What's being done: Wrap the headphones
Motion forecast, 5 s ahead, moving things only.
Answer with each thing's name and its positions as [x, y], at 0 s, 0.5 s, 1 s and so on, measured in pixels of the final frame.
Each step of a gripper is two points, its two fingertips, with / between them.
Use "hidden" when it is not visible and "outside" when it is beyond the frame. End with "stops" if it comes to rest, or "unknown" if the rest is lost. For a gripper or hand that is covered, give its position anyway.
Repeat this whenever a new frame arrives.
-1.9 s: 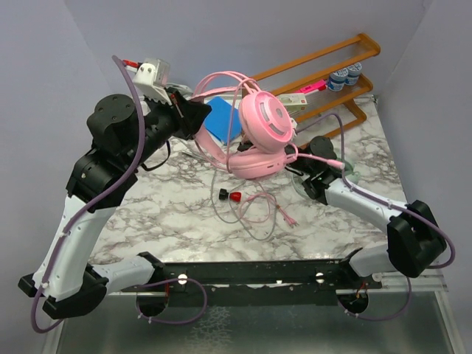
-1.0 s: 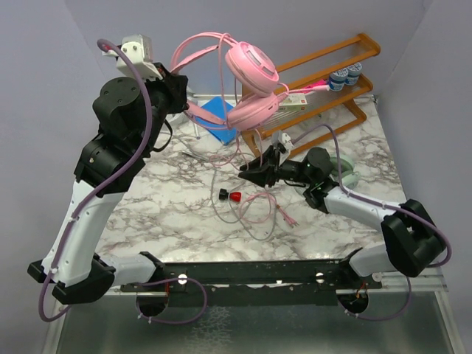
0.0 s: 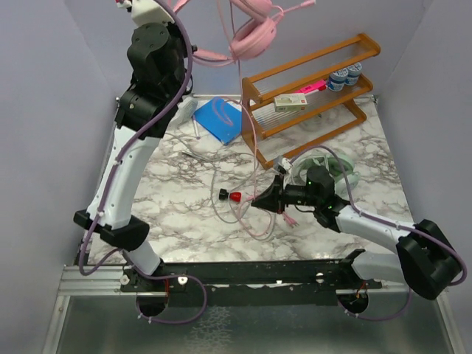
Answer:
pink headphones: [229, 22] [177, 11] [159, 11] [154, 13] [151, 13] [154, 15] [157, 17] [163, 21] [171, 24] [177, 24] [187, 28]
robot's left gripper: [172, 23]/[174, 22] [123, 17]/[125, 16] [98, 19]/[99, 17] [96, 25]/[97, 23] [93, 23]/[95, 21] [101, 22]/[103, 21] [104, 25]/[106, 23] [112, 29]/[114, 27] [129, 28]/[130, 26] [134, 29]/[135, 27] [141, 34]/[142, 33]
robot's right gripper: [251, 203]/[252, 202] [282, 195]/[282, 195] [320, 203]/[320, 203] [353, 219]/[353, 220] [344, 183]/[362, 203] [284, 165]/[308, 155] [218, 135]/[230, 112] [196, 118]/[203, 93] [185, 133]/[188, 114] [193, 147]/[193, 146] [195, 183]/[195, 182]

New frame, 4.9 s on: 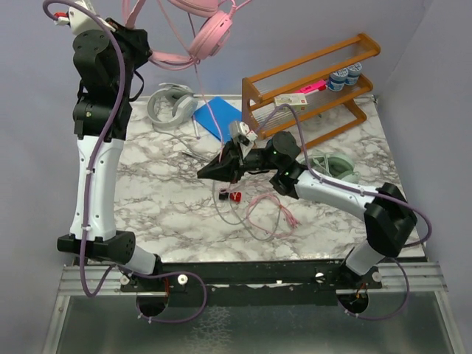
pink headphones: [184, 25] [196, 39] [215, 97] [214, 118] [206, 143] [202, 163] [205, 167] [211, 164] [223, 153] [223, 119] [213, 83]
robot's left gripper: [139, 32]/[141, 31] [144, 41]/[146, 40] [177, 85]/[179, 86] [169, 96]/[171, 96] [158, 115]/[160, 115] [171, 133]/[172, 134] [174, 135]/[176, 136] [182, 127]/[184, 128] [192, 114]/[193, 115] [183, 99]/[185, 99] [168, 83]/[170, 82]
robot's right gripper: [197, 175]/[197, 175] [202, 200]/[202, 200] [204, 172]/[204, 172] [225, 145]/[226, 145] [230, 117]/[230, 116] [246, 126]/[246, 126] [268, 120]/[269, 119] [268, 120]/[268, 120] [272, 120]/[272, 120] [245, 146]/[245, 145] [217, 172]/[217, 172]

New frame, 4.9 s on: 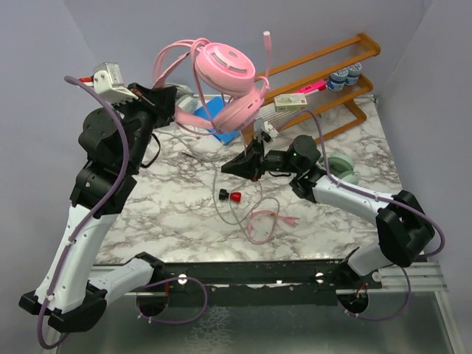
pink headphones: [215, 86] [204, 69] [200, 81] [199, 95] [199, 116] [202, 137] [204, 158] [213, 155] [218, 156] [223, 132] [225, 103]
robot's left gripper: [172, 87]/[173, 87] [163, 79]/[164, 78] [148, 88]/[150, 87] [146, 100]/[147, 100] [145, 106]/[147, 106] [160, 118]/[162, 119] [173, 127]/[175, 129] [179, 122]/[181, 124] [185, 123]/[187, 124] [190, 106]/[192, 107] [182, 100]/[183, 99]
robot's right gripper: [221, 168]/[221, 168] [206, 189]/[206, 189] [206, 185]/[206, 185] [207, 165]/[207, 165] [217, 152]/[217, 152] [242, 136]/[242, 136] [254, 123]/[254, 123] [263, 125]/[264, 125] [263, 126]/[264, 126] [254, 141]/[254, 141] [235, 159]/[235, 159]

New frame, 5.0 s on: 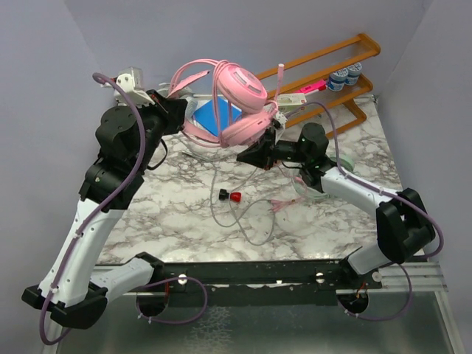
pink headphones: [225, 103] [219, 92] [213, 80] [211, 89] [209, 107] [207, 122] [206, 139] [207, 149] [210, 156] [215, 155] [218, 154]
small red and black knob: [230, 195] [229, 200] [228, 204] stops
robot's left gripper: [182, 100]/[184, 99] [173, 91]/[175, 90] [167, 88]/[169, 87] [167, 91]/[169, 90] [162, 102]/[164, 102] [160, 104]/[162, 104] [166, 107]/[167, 108] [176, 111]/[177, 113] [182, 117]/[183, 118] [188, 115]/[189, 116] [190, 118]/[191, 119]
robot's right gripper: [236, 158]/[236, 158] [220, 175]/[220, 173] [211, 182]/[211, 182] [199, 183]/[199, 182] [201, 173]/[201, 172] [208, 163]/[208, 163] [232, 151]/[232, 150] [248, 142]/[249, 141] [255, 132]/[256, 130] [261, 123]/[263, 120] [262, 122]/[264, 120]

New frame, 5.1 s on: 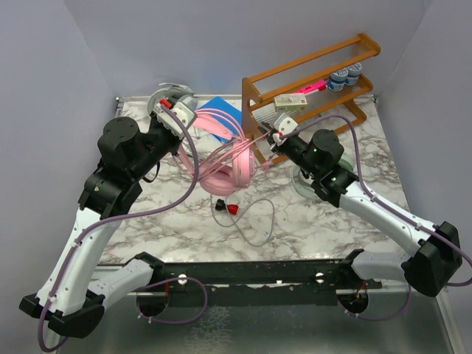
pink headphones: [219, 153] [225, 155] [231, 154] [235, 150] [240, 143] [247, 135] [244, 117] [235, 104] [229, 98] [224, 91] [231, 103]
robot's left gripper: [190, 117]/[192, 119] [200, 121]/[202, 123] [205, 118]/[207, 119] [207, 113]/[209, 115] [208, 113]/[210, 114] [218, 109]/[220, 110] [208, 97]/[210, 97] [196, 96]/[198, 96] [189, 92]/[191, 91] [182, 89]/[183, 88] [189, 104]/[190, 103]
robot's right gripper: [260, 125]/[262, 122] [256, 134]/[257, 130] [250, 140]/[252, 130] [251, 147]/[254, 123] [254, 152]/[256, 124] [253, 158]/[253, 133] [254, 160]/[254, 137] [240, 172]/[242, 150] [234, 173]/[236, 161] [218, 177]/[218, 176] [223, 184]/[223, 183]

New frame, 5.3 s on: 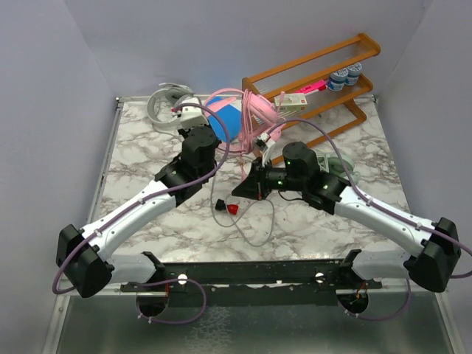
pink headphones: [243, 122] [254, 146] [279, 174] [306, 198] [321, 205] [328, 203] [331, 198] [332, 195] [332, 193] stops
green headphones: [325, 176] [325, 176] [325, 176] [325, 176] [325, 176] [326, 172] [326, 168] [326, 165] stops
robot's left gripper: [202, 121]/[204, 121] [212, 142]/[214, 141] [240, 167]/[241, 168] [273, 190]/[274, 190] [296, 198]/[298, 199] [300, 196]/[301, 197] [300, 196]/[315, 200] [292, 189]/[314, 194] [283, 187]/[305, 192] [275, 176]/[298, 180] [258, 171]/[281, 174]
robot's right gripper: [233, 192]/[233, 191] [250, 197]/[251, 196] [268, 214]/[269, 214] [297, 225]/[299, 225] [307, 226]/[308, 227] [312, 218]/[313, 218] [320, 211]/[321, 212] [321, 206]/[322, 207] [322, 202]/[323, 202] [317, 188]/[330, 195] [312, 180]/[331, 189]

